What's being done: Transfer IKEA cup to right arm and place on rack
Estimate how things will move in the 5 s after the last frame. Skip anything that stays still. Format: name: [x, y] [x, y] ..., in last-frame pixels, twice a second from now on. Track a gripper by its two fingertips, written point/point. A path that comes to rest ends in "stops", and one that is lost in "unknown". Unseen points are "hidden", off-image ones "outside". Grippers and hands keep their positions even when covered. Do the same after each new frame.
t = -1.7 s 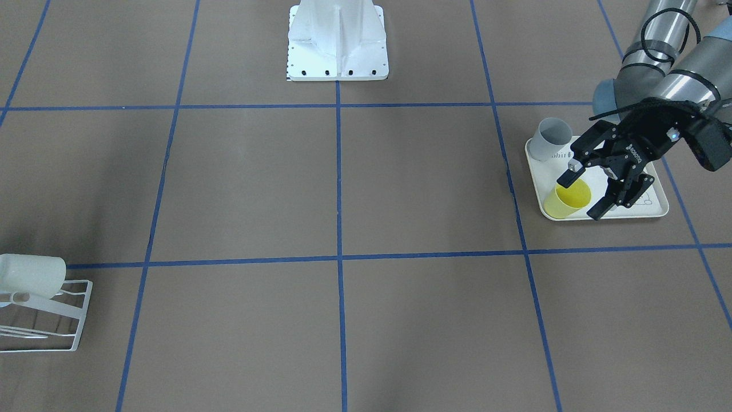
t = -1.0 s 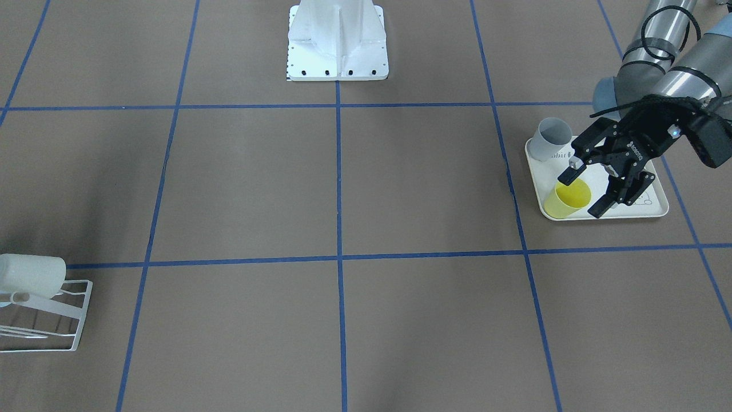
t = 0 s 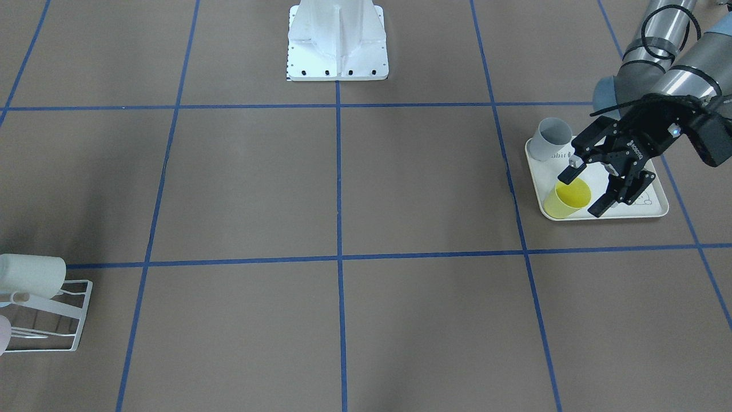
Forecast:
pale pink cup: [1, 334] [5, 335] [10, 336] [14, 337] stops
robot's left gripper: [591, 214]/[563, 184] [592, 211]/[564, 180] [592, 210]/[564, 179] [625, 220]/[587, 194] [663, 217]/[618, 200] [642, 188]/[603, 173] [637, 156]/[599, 143] [582, 137]/[548, 127] [580, 132]/[547, 125] [581, 136]/[550, 131] [565, 138]/[559, 137]
robot's right gripper: outside outside outside outside [9, 251]/outside [32, 232]/outside [41, 222]/outside stops

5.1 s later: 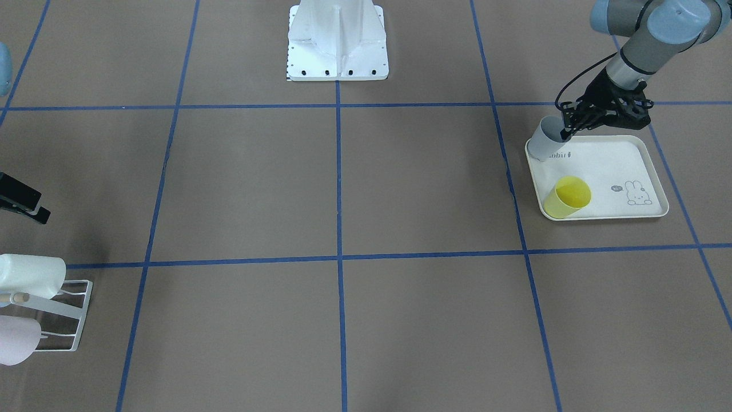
grey cup: [548, 137] [514, 133] [480, 129] [447, 123] [420, 105] [394, 86] [381, 64] [373, 42] [365, 19] [357, 16] [349, 15]
robot's left gripper: [565, 138]/[562, 137] [578, 125]/[577, 125] [543, 132]/[543, 131] [457, 123]/[456, 123] [400, 103]/[399, 103] [397, 96]/[397, 95] [406, 88]/[406, 88] [391, 59]/[391, 59] [373, 27]/[373, 26] [360, 19]/[361, 18] [353, 18]/[353, 18]
robot's right gripper: [45, 218]/outside [47, 217]/outside [87, 207]/[38, 215] [171, 176]/[134, 187] [231, 131]/[204, 147] [271, 94]/[250, 115] [296, 58]/[281, 85] [313, 20]/[304, 53] [319, 10]/[316, 42] [324, 1]/[320, 33] outside/[323, 30]

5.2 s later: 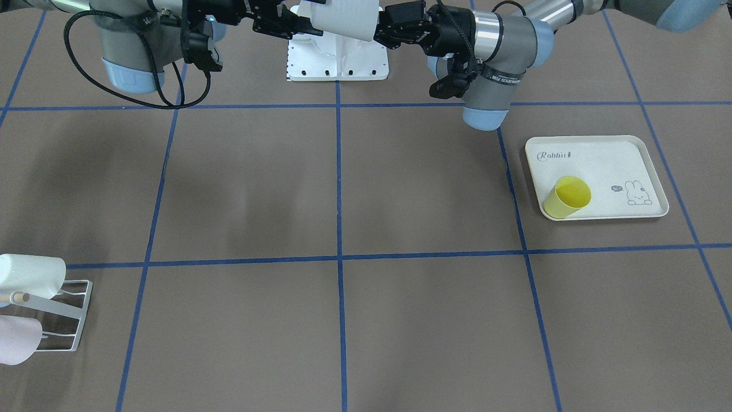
grey cup: [345, 15] [343, 17] [341, 18] [332, 33] [310, 72] [288, 111] [227, 167] [127, 242] [27, 317] hidden hidden
robot's left gripper: [350, 20]/[351, 19] [347, 23]/[347, 22] [345, 24]/[346, 22] [347, 31]/[359, 13] [366, 53]/[380, 26] [399, 96]/[415, 66] [414, 131]/[422, 98] [419, 141]/[421, 109] [427, 145]/[429, 113] stops
robot's right gripper: outside/[324, 30] outside/[326, 29] [334, 3]/[331, 26] [333, 5]/[330, 27] [327, 13]/[325, 35] [296, 80]/[287, 103] [259, 144]/[239, 163] [177, 221]/[142, 232] [32, 298]/outside outside outside

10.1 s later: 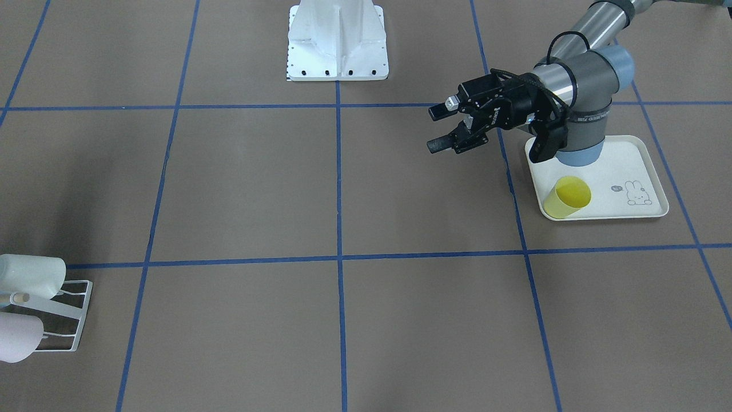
robot's left gripper: [432, 150]/[433, 118] [456, 187]/[443, 156] [539, 232]/[512, 206] [616, 245]/[579, 224] [634, 233]/[595, 219] [635, 220]/[597, 208] [622, 211]/[583, 201] [611, 206]/[572, 198] [605, 203]/[567, 195] [601, 201]/[570, 194] [587, 200]/[581, 198]
robot's right gripper: outside outside [48, 265]/outside [62, 259]/[8, 260] [63, 257]/[10, 258] [64, 251]/[11, 252] [64, 250]/[11, 251] [64, 249]/[11, 250] [64, 246]/[12, 247] [64, 240]/[11, 242] [65, 240]/[13, 242]

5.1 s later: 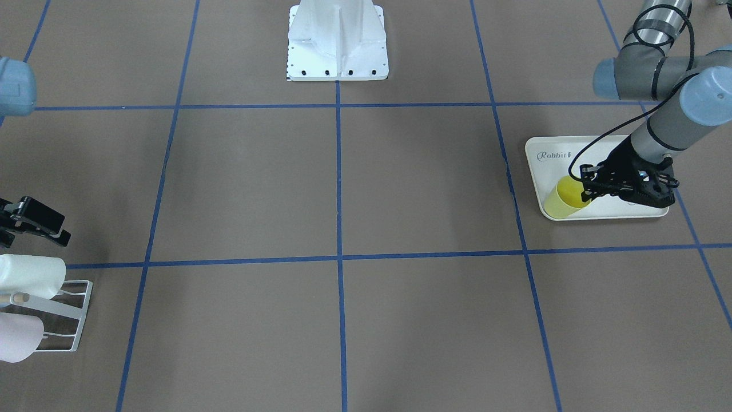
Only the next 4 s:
yellow cup: [567, 197] [548, 182] [493, 167] [440, 151] [414, 119] [388, 86] [377, 64] [368, 48] [355, 37]
robot's left gripper: [585, 199]/[583, 198] [597, 178]/[596, 178] [564, 164]/[563, 164] [449, 150]/[448, 150] [376, 130]/[376, 129] [391, 97]/[391, 97] [390, 75]/[391, 74] [378, 61]/[378, 61] [365, 50]/[365, 49]
robot's right gripper: [65, 240]/[13, 242] [67, 240]/[14, 242] [96, 232]/[46, 232] [162, 207]/[118, 206] [213, 169]/[180, 172] [257, 102]/[237, 118] [299, 48]/[291, 76] [315, 16]/[316, 48] [320, 10]/[323, 43]

